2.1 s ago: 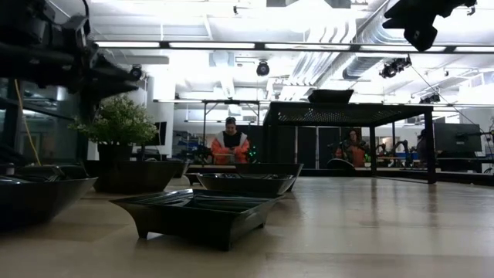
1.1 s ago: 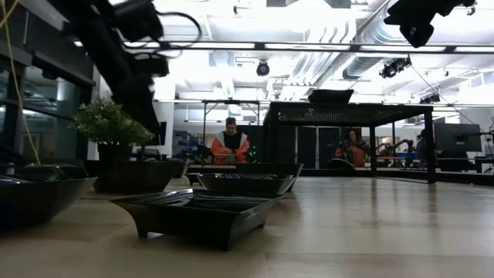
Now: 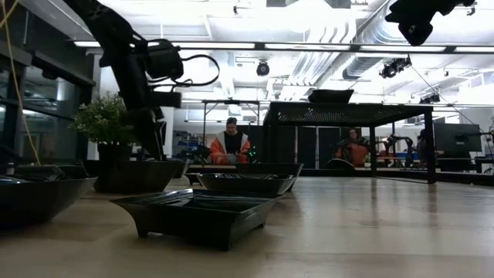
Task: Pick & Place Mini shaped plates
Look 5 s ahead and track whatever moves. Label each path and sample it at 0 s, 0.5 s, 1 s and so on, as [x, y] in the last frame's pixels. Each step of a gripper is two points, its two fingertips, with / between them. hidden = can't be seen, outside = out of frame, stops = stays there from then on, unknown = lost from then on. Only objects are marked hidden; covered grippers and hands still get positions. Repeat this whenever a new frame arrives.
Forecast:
small black square dish: [169, 168] [169, 168] [169, 168] [169, 168] [168, 166] [180, 145] [204, 101] [223, 59] [233, 33] stops
robot's left gripper: [162, 150]/[159, 153] [165, 157]/[161, 162] [162, 163]/[159, 166] [161, 163]/[159, 165] [160, 164]/[160, 164] [171, 143]/[171, 143] [201, 84]/[201, 84] [211, 52]/[211, 52] [215, 40]/[215, 40] [219, 39]/[219, 39] [220, 39]/[220, 39]
robot's right gripper: [389, 11]/[385, 19] [389, 11]/[385, 20] [389, 11]/[385, 19] [389, 11]/[385, 19] [389, 11]/[385, 19] [386, 14]/[384, 23] [379, 22]/[378, 31] [348, 10]/[346, 18] [290, 12]/[293, 17] [260, 9]/[264, 14] [251, 11]/[259, 24]

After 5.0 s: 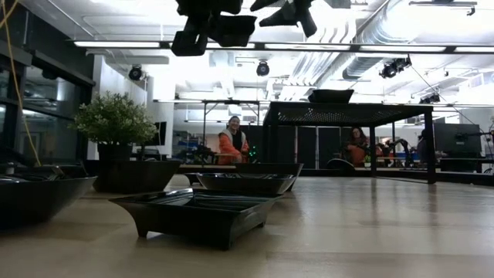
small black square dish: [232, 31] [232, 32] [232, 31] [234, 31] [241, 34] [247, 36] [281, 43] [325, 53] [333, 67] [329, 79] [328, 87]
robot's left gripper: [220, 39]/[220, 39] [221, 40]/[221, 40] [221, 40]/[221, 40] [221, 40]/[221, 40] [235, 35]/[233, 44] [236, 24]/[232, 38] [212, 1]/[214, 13] [195, 45]/[198, 49] [193, 52]/[197, 49] [184, 29]/[187, 23] [179, 20]/[180, 13]
robot's right gripper: [251, 11]/[259, 24] [243, 21]/[250, 34] [245, 28]/[250, 35] [248, 32]/[248, 32] [247, 31]/[247, 31] [253, 42]/[253, 42] [292, 48]/[292, 48] [333, 60]/[333, 60] [344, 70]/[344, 70] [340, 83]/[340, 83] [340, 89]/[340, 89]

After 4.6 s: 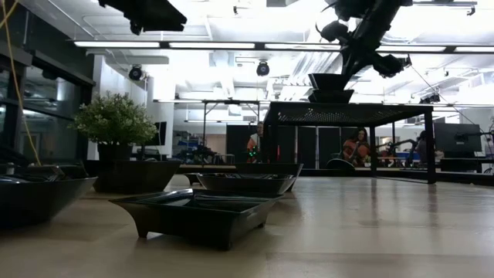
small black square dish: [329, 82] [328, 88] [328, 92] stops
robot's left gripper: [182, 26]/[185, 20] [178, 21]/[179, 13] [177, 23]/[177, 15] [177, 23]/[177, 15] [175, 28]/[175, 20] [157, 79]/[161, 68] [141, 121]/[153, 110] [113, 151]/[128, 144] [108, 165]/[124, 159] [102, 168]/[118, 163] [104, 174]/[115, 170]
robot's right gripper: [341, 84]/[341, 84] [340, 90]/[340, 90] [341, 90]/[342, 91] [339, 89]/[343, 91] [348, 56]/[352, 60] [377, 25]/[380, 30] [401, 23]/[402, 30] [404, 22]/[403, 30] [401, 13]/[400, 21] [398, 2]/[396, 11] outside/[392, 5]

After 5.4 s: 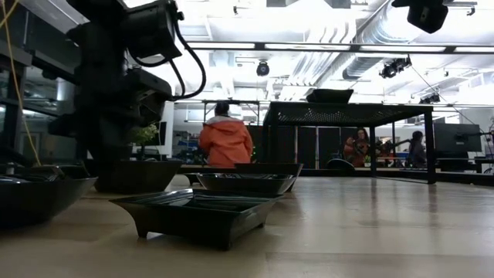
black flared square dish: [134, 176] [178, 124] [220, 56] [240, 14] [252, 11] [260, 14] [263, 13] [266, 13] [270, 13] [275, 13] [275, 12]
robot's left gripper: [110, 171]/[111, 171] [136, 140]/[136, 140] [215, 49]/[215, 49] [221, 14]/[221, 14] [237, 16]/[237, 16] [247, 9]/[247, 9] [250, 7]/[250, 7] [255, 6]/[255, 6] [261, 3]/[264, 2] [260, 2]/outside outside
robot's right gripper: outside/[393, 4] outside/[391, 3] outside [303, 3]/[306, 8] [276, 1]/[284, 11] [275, 3]/[283, 15] [276, 5]/[281, 12] [280, 10]/[281, 11] stops

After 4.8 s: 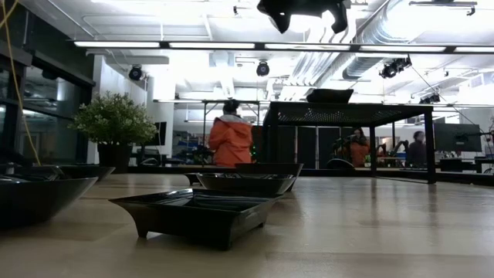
black flared square dish: [276, 12] [274, 12] [280, 13] [299, 16] [317, 19] [329, 29] [332, 46] [330, 66] [329, 74] [328, 81] [328, 89]
robot's left gripper: outside outside outside outside outside [232, 19]/[239, 15] [220, 35]/[226, 30] [190, 32]/[193, 21] [169, 38]/[170, 25] stops
robot's right gripper: [281, 10]/[281, 10] [282, 11]/[282, 11] [286, 14]/[286, 14] [293, 15]/[293, 15] [327, 24]/[327, 24] [338, 36]/[338, 36] [336, 49]/[336, 49] [338, 71]/[338, 71] [340, 87]/[340, 87] stops

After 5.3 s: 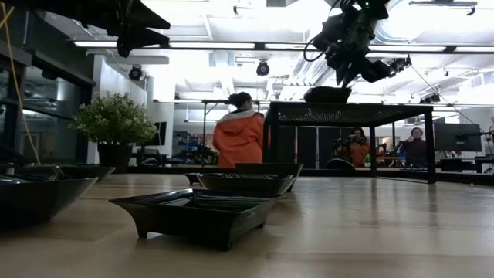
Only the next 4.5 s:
robot's left gripper: [169, 38]/[169, 25] [169, 38]/[169, 25] [172, 44]/[172, 30] [175, 53]/[175, 37] [175, 58]/[176, 41] [173, 82]/[177, 65] [171, 82]/[169, 66] [155, 79]/[147, 63] [152, 80]/[142, 63] [150, 80]/[138, 63]
robot's right gripper: [338, 86]/[342, 88] [343, 77]/[347, 80] [355, 46]/[359, 50] [356, 29]/[360, 34] [350, 18]/[355, 23] [321, 51]/[327, 56] [294, 96]/[303, 100] [314, 140]/[325, 145] [282, 139]/[309, 154] [283, 157]/[306, 167]

